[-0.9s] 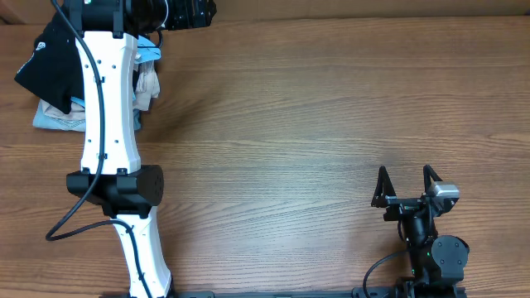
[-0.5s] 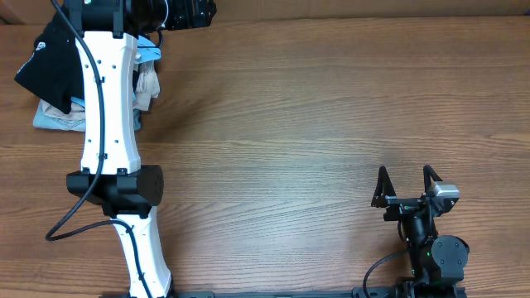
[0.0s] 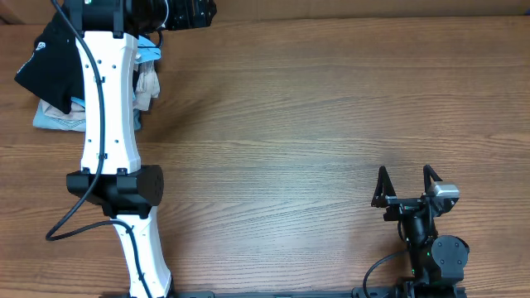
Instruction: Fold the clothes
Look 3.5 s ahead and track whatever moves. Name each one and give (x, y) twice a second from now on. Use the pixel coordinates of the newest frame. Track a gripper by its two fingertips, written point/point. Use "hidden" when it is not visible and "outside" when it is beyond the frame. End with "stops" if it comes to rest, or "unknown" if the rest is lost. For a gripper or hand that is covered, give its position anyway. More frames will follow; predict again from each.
robot's left gripper: (174, 15)/(215, 10) (143, 82)/(190, 78) (122, 124)/(174, 122) (131, 164)/(178, 164) (132, 171)/(179, 172) (137, 175)/(182, 176) stops

